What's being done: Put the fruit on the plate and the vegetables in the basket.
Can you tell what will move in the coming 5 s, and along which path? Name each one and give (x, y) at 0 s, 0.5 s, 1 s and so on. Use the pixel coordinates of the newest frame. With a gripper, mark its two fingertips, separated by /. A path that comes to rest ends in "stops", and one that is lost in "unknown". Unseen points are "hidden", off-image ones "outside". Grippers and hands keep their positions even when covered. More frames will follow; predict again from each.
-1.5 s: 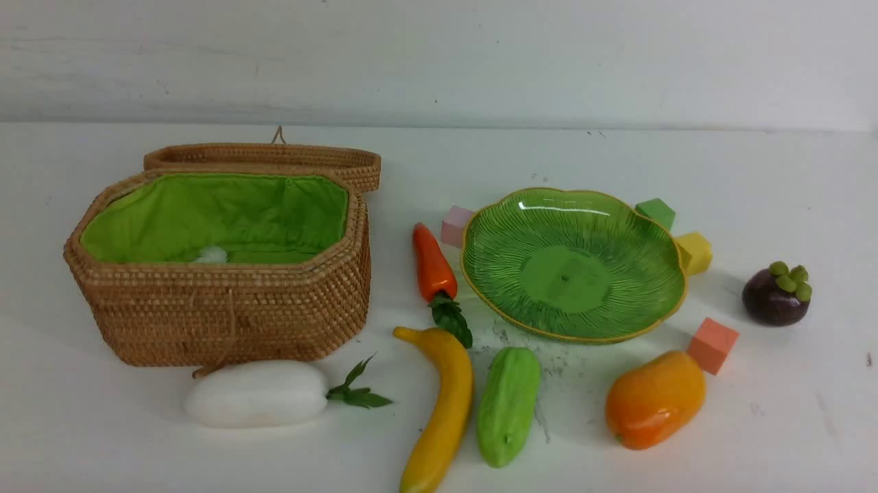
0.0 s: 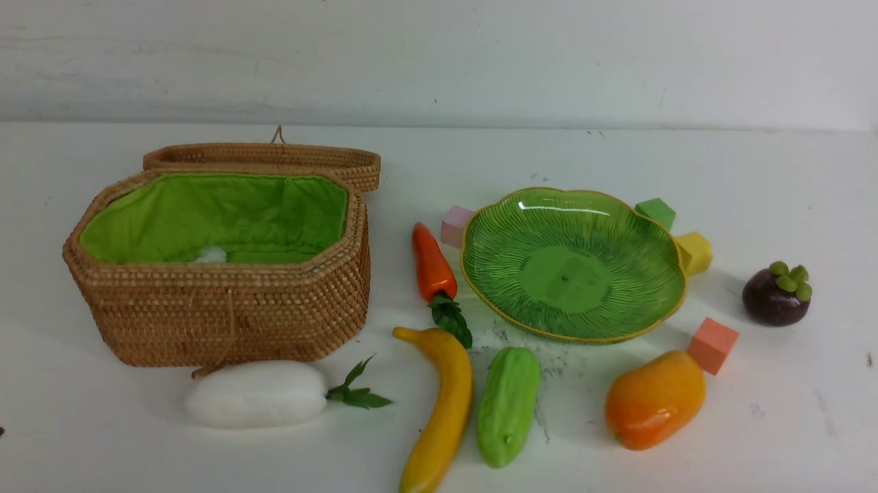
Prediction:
white radish with green leaves: (266, 393) (266, 393) (266, 393) (266, 393) (266, 393) (266, 393) (259, 412) (251, 437) (274, 408) (193, 178) (188, 192)
robot's left gripper: outside (47, 397)/(48, 397) (111, 399)/(111, 399) (150, 452)/(150, 452) (219, 483)/(219, 484) (249, 406)/(257, 423) (261, 370)/(268, 438) (245, 423)/(244, 480) (260, 397)/(268, 457) (171, 145)/(197, 206) (176, 149)/(196, 213)

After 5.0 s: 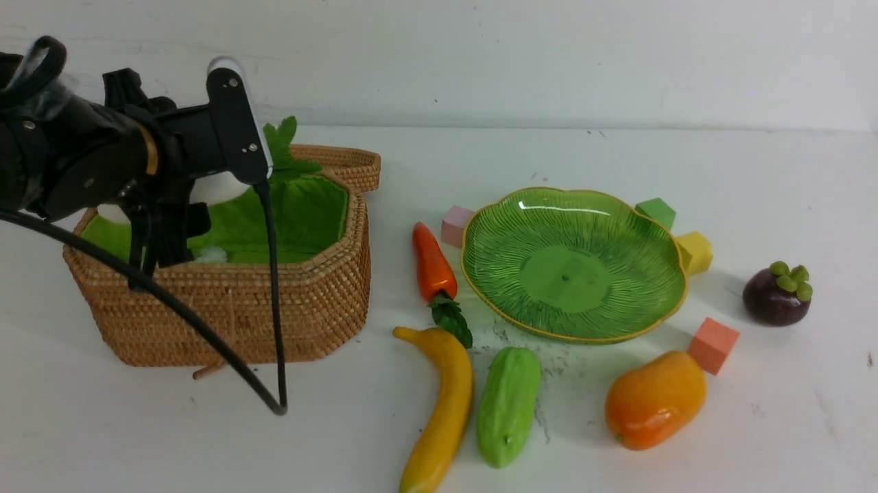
white radish with green leaves: (188, 192) (203, 218) (218, 245) (230, 266) (230, 266) (230, 266) hidden (230, 266) (230, 266) (230, 266) hidden
yellow banana: (446, 407) (446, 407) (446, 407) (443, 408) (428, 414) (485, 329) (609, 222) (615, 252) (601, 264) stops
robot's left gripper: (176, 149)/(196, 213) (181, 137)/(215, 175) (427, 409)/(444, 417) (397, 429)/(455, 468) (403, 444)/(433, 465) (422, 350)/(456, 374) (566, 246)/(591, 268) (581, 267)/(619, 294) (548, 223)/(572, 235) (449, 233)/(466, 239) (413, 259)/(459, 272)

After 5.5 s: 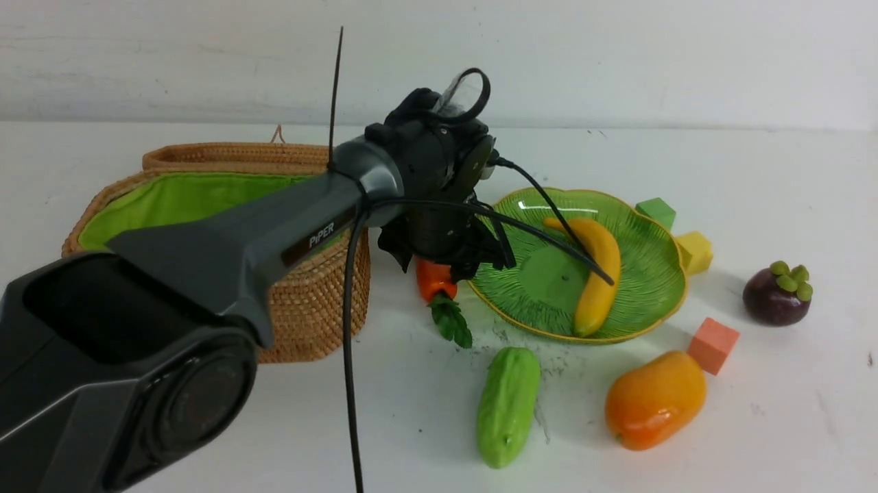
orange carrot with green leaves: (438, 279) (423, 278) (423, 278) (418, 264) (328, 223) (238, 182) (171, 189) (200, 236) stops
green cucumber: (508, 405) (508, 405) (508, 405) (508, 405) (508, 405) (508, 405) (508, 405) (508, 405) (508, 405) (495, 402) (464, 423)
robot's left gripper: (411, 260)/(456, 275) (398, 267)/(442, 281) (402, 275)/(444, 290) (403, 262)/(439, 273) (412, 131)/(455, 148) (220, 141)/(240, 188) (142, 191)/(168, 225) (217, 178)/(239, 201) (480, 355)/(489, 360) (472, 397)/(535, 429) (448, 431)/(492, 456)

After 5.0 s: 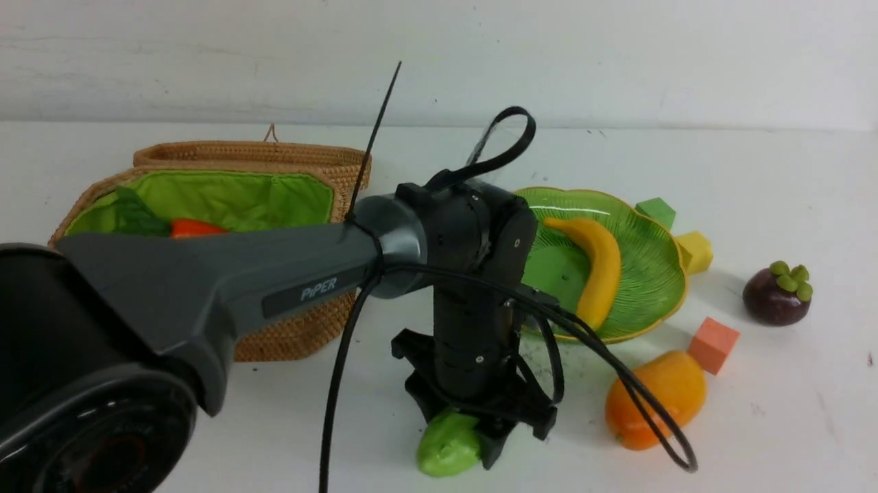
green cucumber: (464, 423) (322, 201) (219, 219) (256, 232) (263, 234) stops
orange mango: (656, 400) (656, 400) (656, 400) (656, 400) (656, 400) (659, 395) (662, 393) (682, 423) (647, 374) (569, 257) (547, 239)
robot's left gripper: (448, 431)/(492, 456) (311, 193)/(338, 238) (210, 178)/(240, 222) (238, 95)/(248, 97) (288, 339)/(288, 339) (296, 485)/(296, 485) (297, 484)/(297, 484) outside (318, 407)/(318, 407) (331, 321)/(331, 321) (331, 335)/(331, 335)
robot's right gripper: outside outside outside outside (725, 374)/(764, 372) (634, 374)/(710, 400) (624, 386)/(688, 408) (629, 412)/(693, 427) (609, 336)/(673, 341) (522, 242)/(572, 240) (556, 202)/(608, 194)

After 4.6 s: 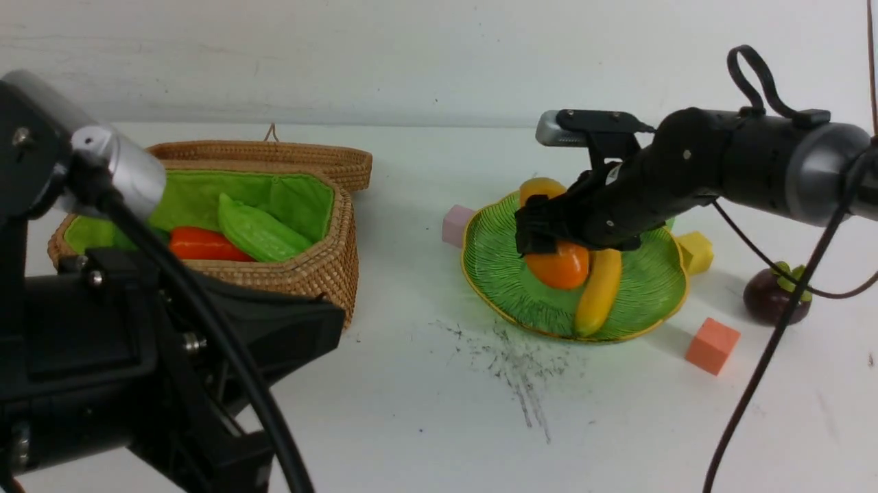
orange mango: (553, 234) (545, 240) (538, 246) (535, 250) (537, 251) (530, 250) (528, 249) (531, 250) (525, 248) stops
purple mangosteen: (777, 294) (777, 294) (777, 294) (780, 293) (787, 290) (787, 289) (784, 288) (783, 287) (774, 276) (711, 236) (580, 285)
robot's left gripper: (331, 326)/(331, 326) (330, 340)/(330, 341) (324, 387)/(325, 387) (322, 404)/(322, 404) (320, 417)/(320, 417) (317, 428)/(318, 429) (311, 451)/(312, 451) (311, 450)/(312, 452) (313, 450)/(315, 453) (335, 334)/(337, 335) (334, 342)/(337, 344)
robot's right gripper: (518, 245)/(572, 242) (596, 192)/(641, 183) (823, 271)/(862, 276) (757, 290)/(823, 305) (750, 325)/(807, 336) (757, 282)/(819, 296) (754, 274)/(813, 283) (746, 279)/(803, 288) (749, 289)/(805, 296) (647, 214)/(700, 219) (543, 249)/(601, 247)

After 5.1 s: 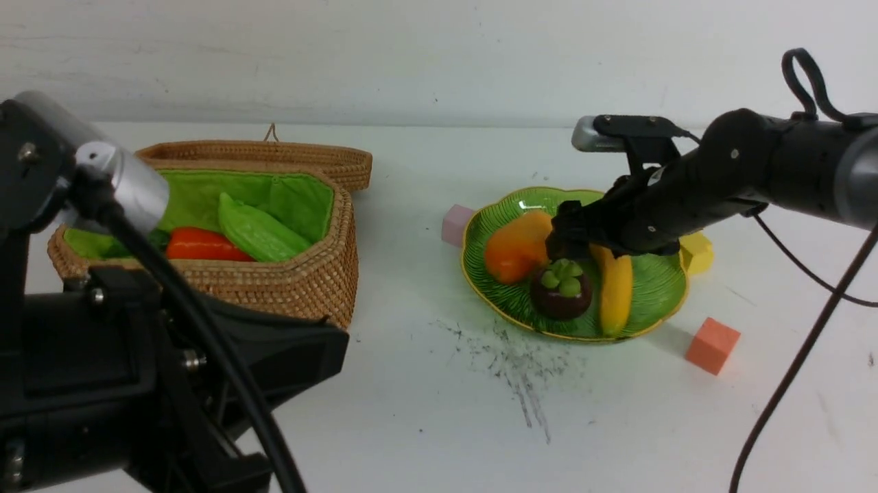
robot's left gripper: (333, 348)/(336, 350) (250, 335)/(250, 336) outside outside outside outside outside outside (49, 481)/(49, 481) outside outside
robot's right gripper: (549, 249)/(607, 245) (711, 187)/(735, 182) outside outside outside outside outside stops

